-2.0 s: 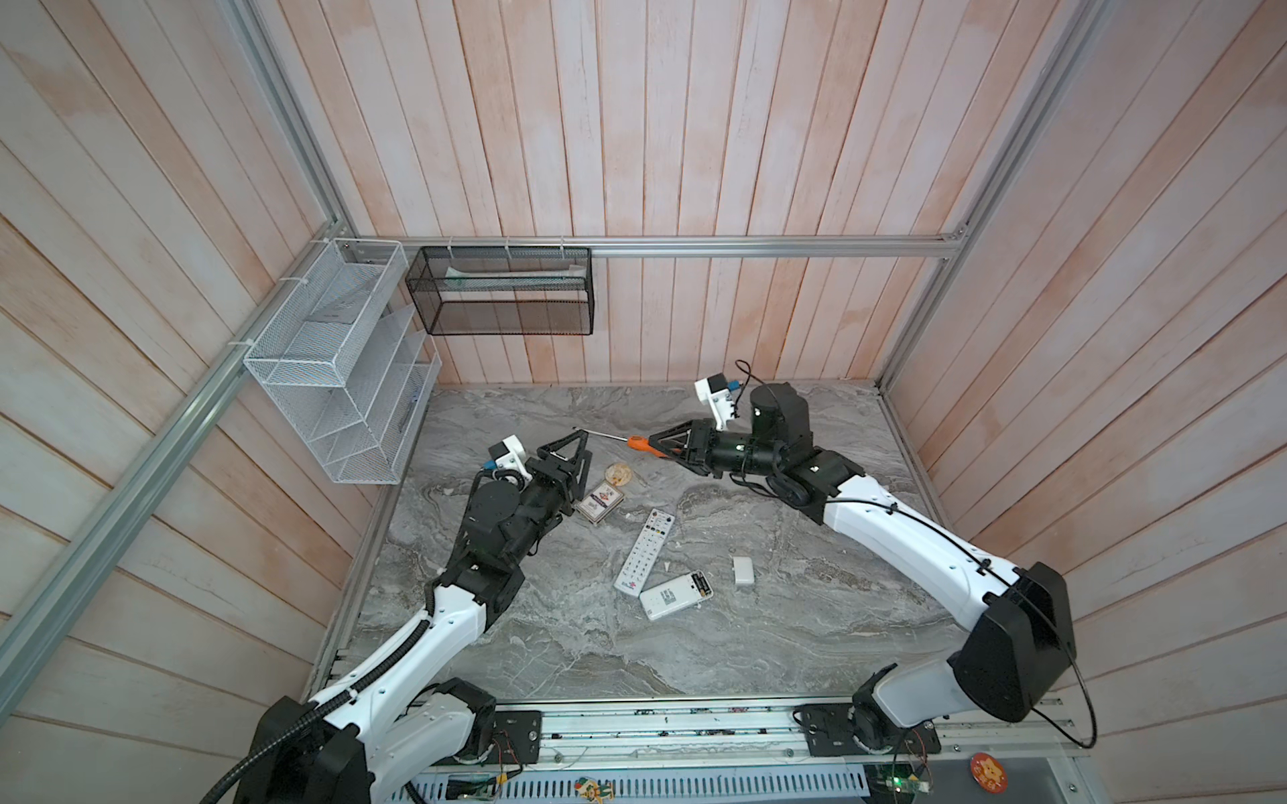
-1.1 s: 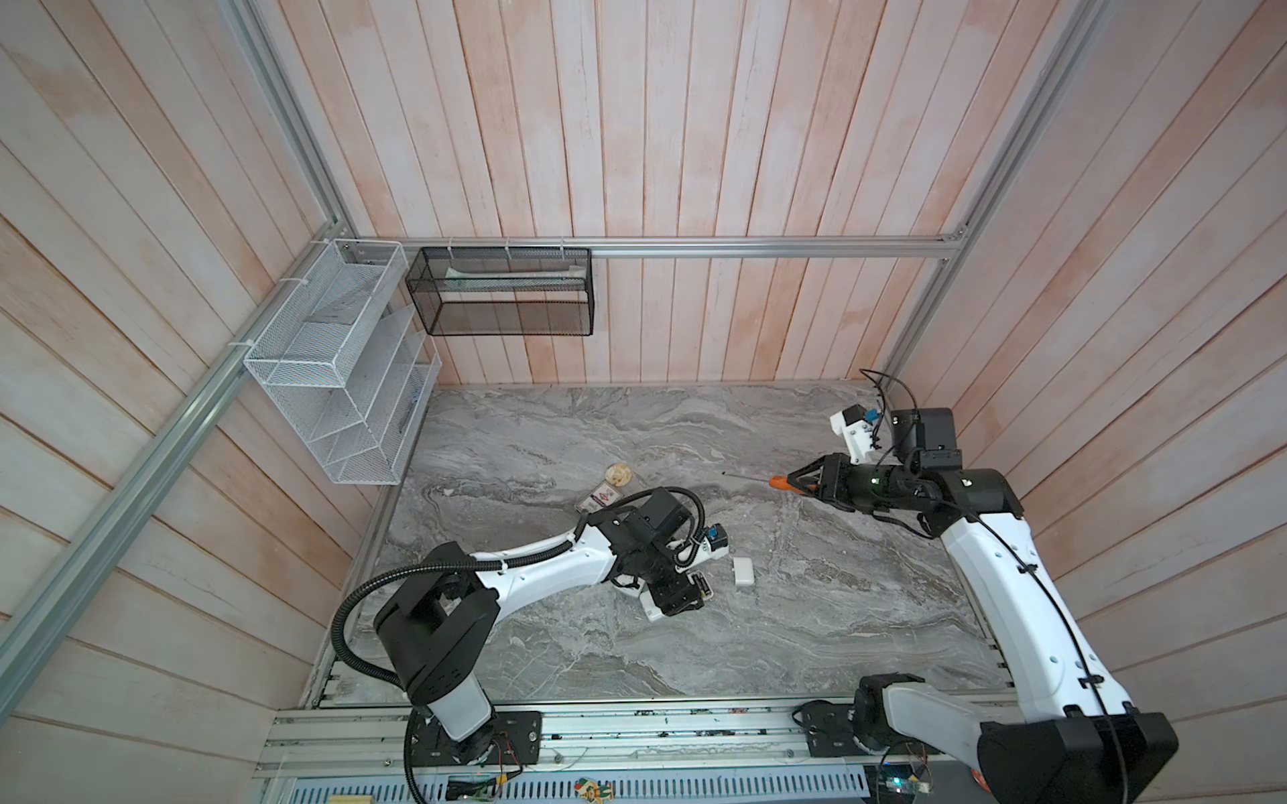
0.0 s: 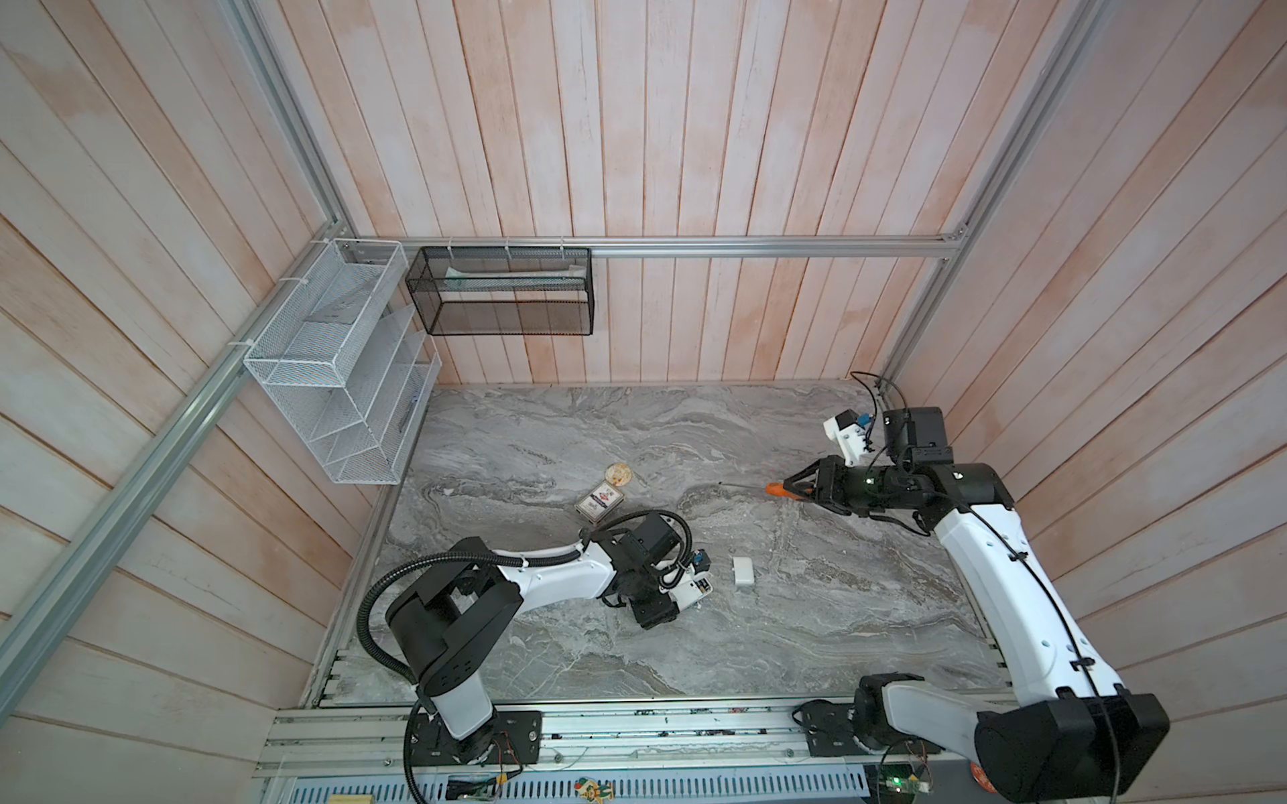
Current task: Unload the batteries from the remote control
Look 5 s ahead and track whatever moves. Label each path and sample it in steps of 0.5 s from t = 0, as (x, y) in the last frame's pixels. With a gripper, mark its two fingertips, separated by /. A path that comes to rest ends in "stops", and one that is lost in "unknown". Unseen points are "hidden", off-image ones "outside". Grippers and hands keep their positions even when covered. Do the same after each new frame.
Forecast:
orange-handled screwdriver: (770, 488) (769, 543) (761, 594) (756, 588) (752, 585) (754, 583) (754, 581) (753, 578) (748, 569) stops
robot's right gripper: (786, 484)/(796, 490) (778, 546)/(791, 551) (771, 585)/(784, 590) (766, 577)/(778, 582) (763, 571)/(775, 576) (764, 569)/(776, 575) (764, 567)/(777, 572) (764, 566)/(776, 571) (760, 558)/(772, 563) (757, 544)/(768, 550) (762, 542)/(774, 546)

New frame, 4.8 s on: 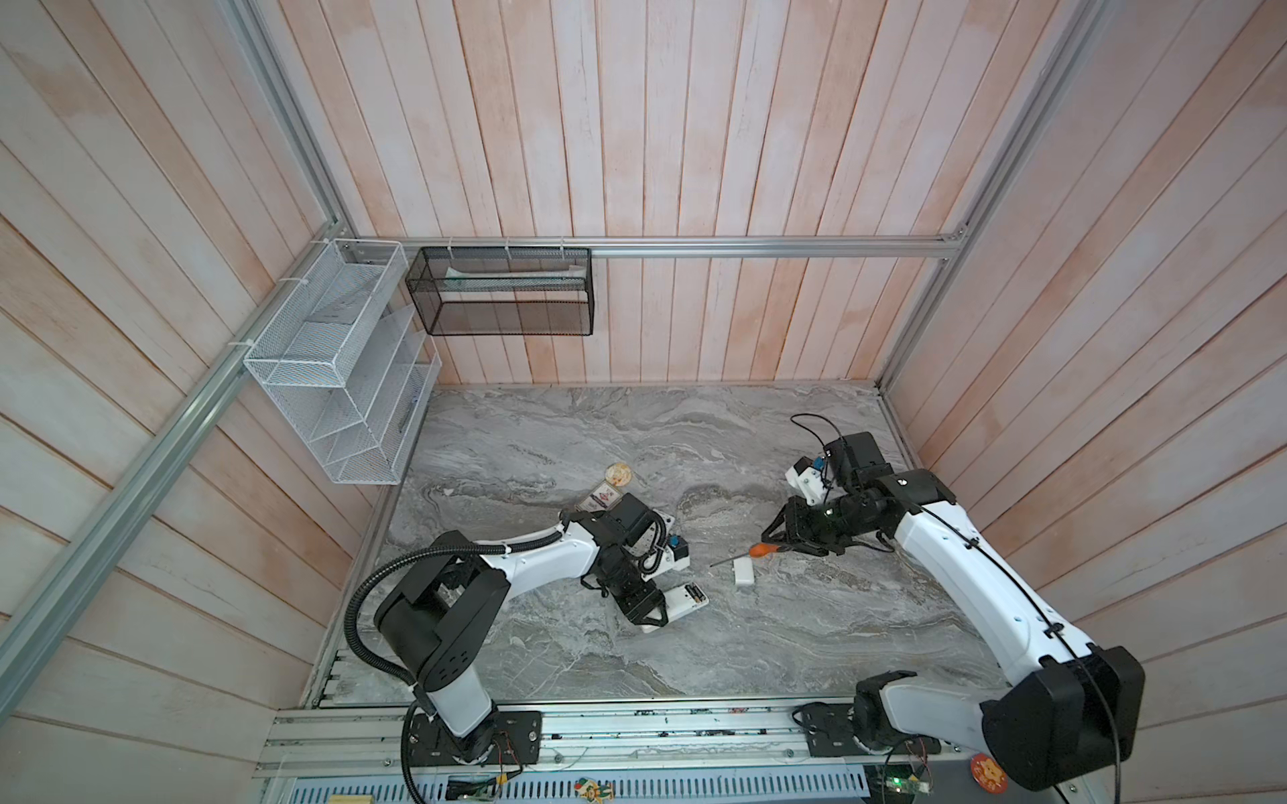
orange-handled screwdriver: (754, 551) (750, 576) (746, 587) (747, 583) (748, 578) (748, 575) (746, 573) (746, 570) (745, 557) (743, 543) (735, 544)
white remote with open battery compartment: (674, 605) (674, 605) (674, 605) (674, 605) (674, 605) (674, 605) (674, 605) (674, 605) (669, 612) (662, 621) (655, 626)
small dark battery: (696, 595) (696, 595) (696, 595) (696, 595) (696, 595) (696, 595) (696, 595) (696, 595) (692, 604) (688, 616) (681, 622)
robot's left gripper: (652, 605)/(664, 623) (646, 604)/(659, 627) (652, 602)/(665, 626) (652, 602)/(665, 626) (653, 602)/(665, 625) (653, 602)/(665, 625) (653, 602)/(665, 625) (653, 602)/(665, 626) (653, 603)/(665, 627) (651, 605)/(660, 631) (628, 616)/(629, 645)
robot's right gripper: (764, 538)/(776, 543) (755, 554)/(767, 558) (755, 572)/(767, 576) (753, 564)/(766, 568) (754, 560)/(766, 564) (755, 556)/(767, 561) (752, 552)/(765, 556) (752, 547)/(764, 551) (748, 539)/(760, 544) (751, 514)/(763, 517) (739, 527)/(747, 518)

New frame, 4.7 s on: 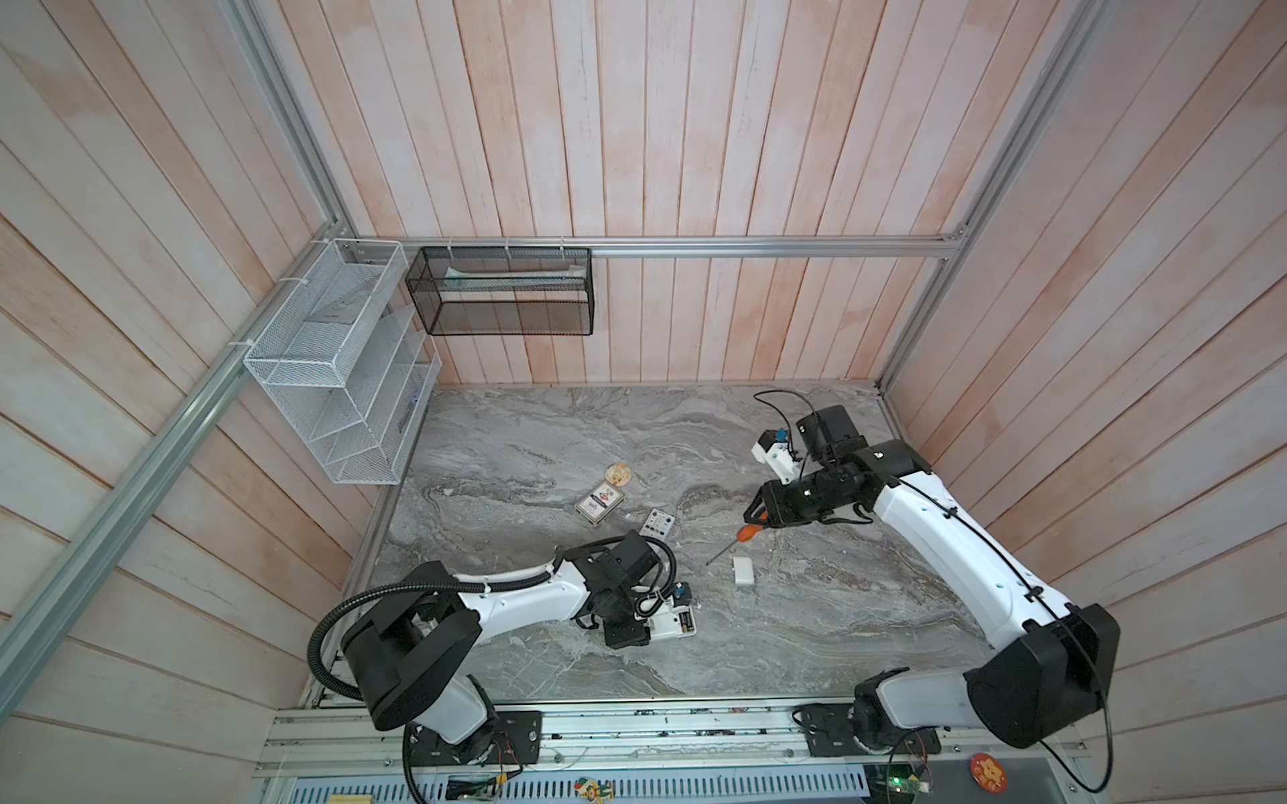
orange-handled screwdriver: (742, 537) (730, 548) (719, 560) (709, 565) (711, 567) (712, 574) (710, 584) stops
robot's right gripper: (746, 518)/(759, 516) (728, 539)/(733, 527) (723, 556)/(726, 543) (713, 553)/(717, 542) (714, 549)/(721, 539) (720, 568)/(728, 559) (715, 574)/(721, 562) stops

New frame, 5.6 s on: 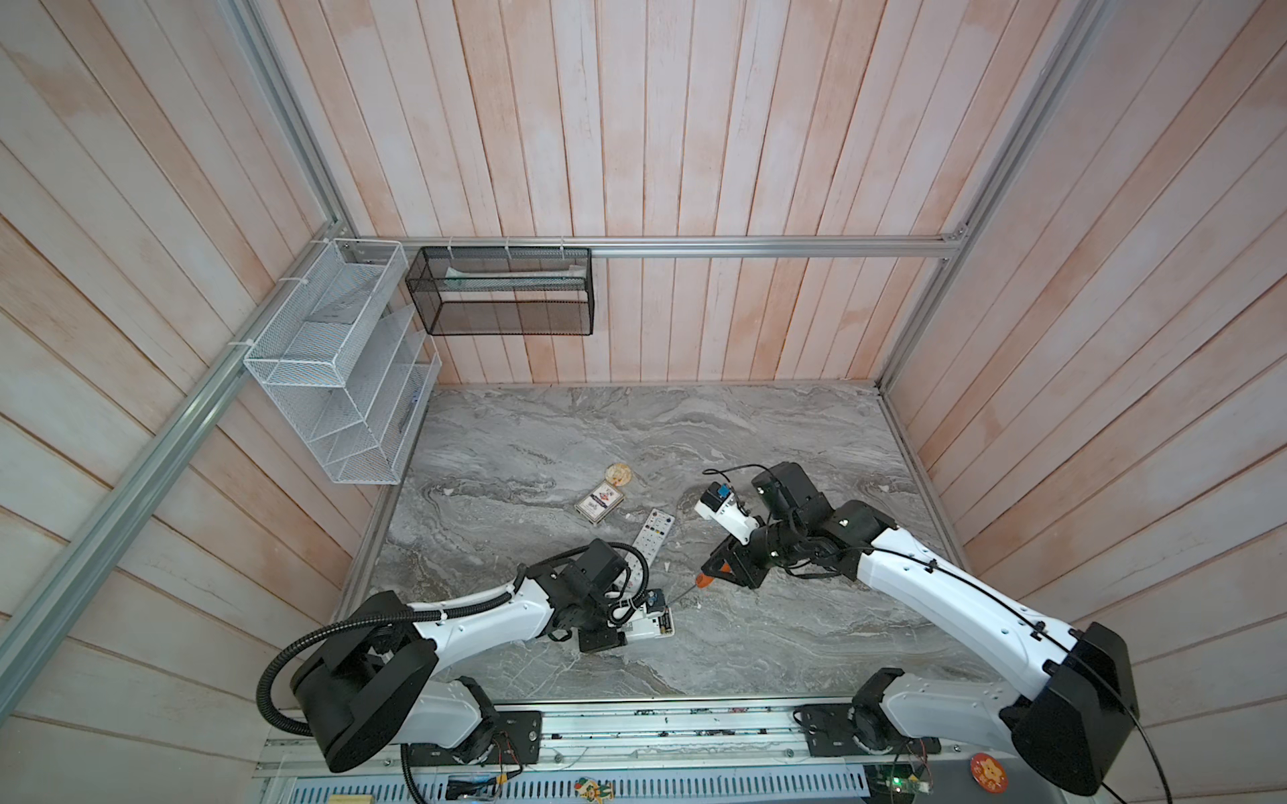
white remote with open battery compartment: (637, 627) (637, 627) (637, 627) (637, 627) (637, 627) (636, 626) (634, 617) (631, 603) stops
small dark battery: (664, 623) (664, 623) (664, 623) (664, 623) (664, 623) (664, 622) (661, 612) (656, 595) stops
robot's left gripper: (619, 614)/(623, 643) (619, 614)/(623, 643) (619, 614)/(623, 643) (619, 614)/(623, 643) (619, 614)/(623, 643) (619, 614)/(623, 643) (618, 616)/(623, 644) (620, 615)/(625, 642) (604, 582)/(614, 607) stops
robot's right gripper: (704, 570)/(712, 560) (704, 575)/(712, 566) (709, 575)/(717, 565) (707, 578)/(715, 568) (706, 578)/(714, 569) (701, 573)/(709, 565) (698, 576)/(705, 571) (698, 569)/(705, 564) (701, 560)/(709, 555) (686, 557)/(693, 551) (684, 546)/(692, 540)

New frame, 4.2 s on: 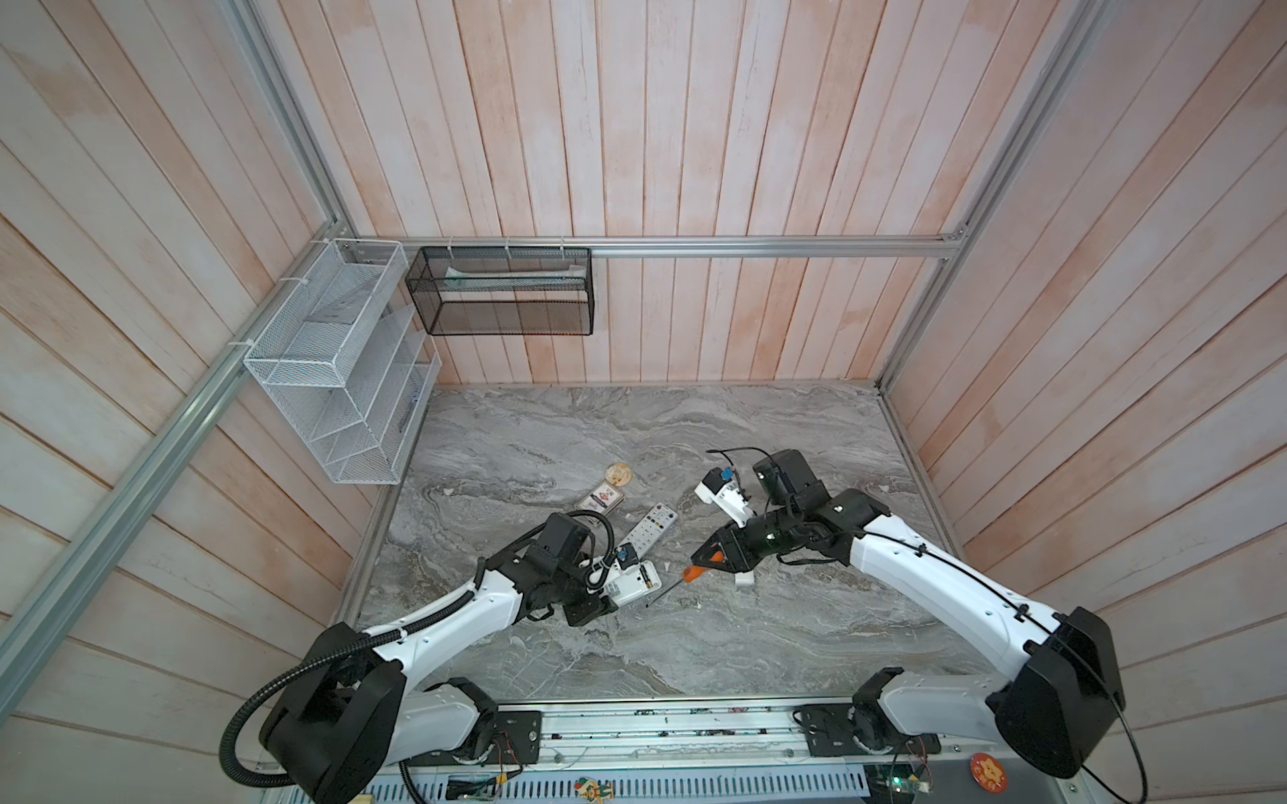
orange-handled screwdriver: (690, 575) (688, 571) (687, 567) (686, 563) (678, 573) (670, 581) (668, 581) (674, 574) (674, 563) (677, 546) (703, 525)
white remote with open battery compartment: (627, 587) (628, 593) (629, 599) (629, 605) (627, 609) (627, 613) (627, 610) (631, 606) (638, 607) (649, 604) (649, 604)
small dark battery: (650, 575) (651, 582) (652, 588) (654, 595) (650, 601) (650, 605) (651, 600) (653, 593) (658, 593) (664, 583) (663, 578)
robot's left gripper: (604, 582)/(614, 608) (603, 583)/(613, 609) (608, 593)/(616, 619) (608, 595)/(616, 622) (606, 598)/(614, 625) (606, 603)/(614, 630) (606, 600)/(615, 627) (609, 595)/(618, 621) (612, 597)/(621, 623) (628, 600)/(638, 619) (635, 607)/(645, 620)
robot's right gripper: (694, 560)/(701, 554) (684, 556)/(691, 550) (690, 545)/(698, 539) (688, 549)/(696, 542) (682, 565)/(688, 554) (668, 574)/(671, 560) (661, 575)/(666, 561) (673, 570)/(678, 555) (672, 558)/(677, 544) (671, 547)/(676, 533) (691, 513)/(699, 501)

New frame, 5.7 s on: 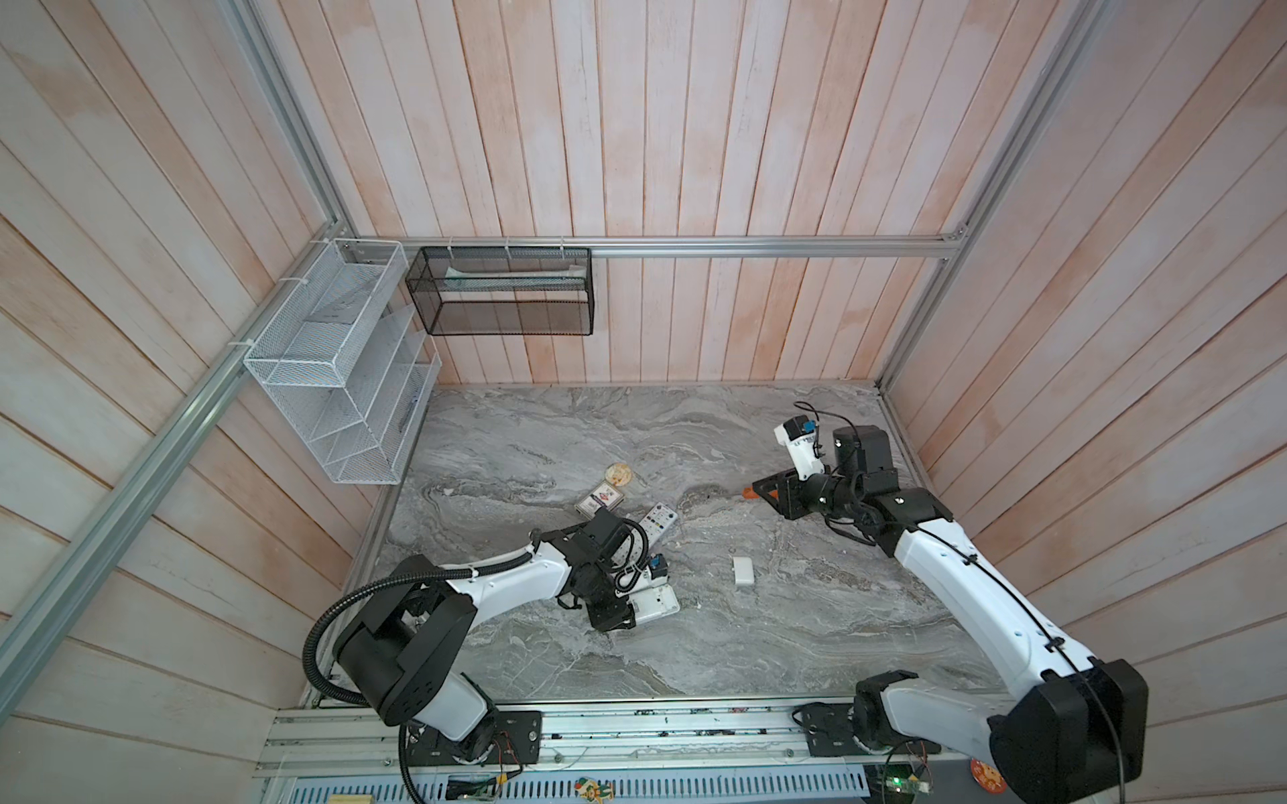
orange-handled screwdriver: (746, 494) (749, 484) (737, 469) (720, 452) (714, 454) (705, 466) (700, 488) (710, 496) (725, 501) (746, 503) (750, 496)
robot's left gripper: (622, 600)/(631, 625) (610, 579)/(628, 627) (636, 473)/(666, 470) (692, 452)/(697, 430) (691, 426)/(691, 425) (687, 433)/(688, 432) (690, 450)/(690, 449) (687, 455)/(688, 454) (647, 455)/(672, 439) (587, 490)/(617, 469) (574, 518)/(608, 494)
robot's right gripper: (754, 486)/(765, 482) (763, 480)/(773, 479) (762, 466)/(770, 463) (739, 452)/(746, 446) (729, 457)/(736, 452) (730, 443)/(760, 426) (688, 503)/(706, 489) (685, 504)/(690, 501) (728, 497)/(735, 496) (732, 503)/(740, 501) (739, 500)/(752, 495)

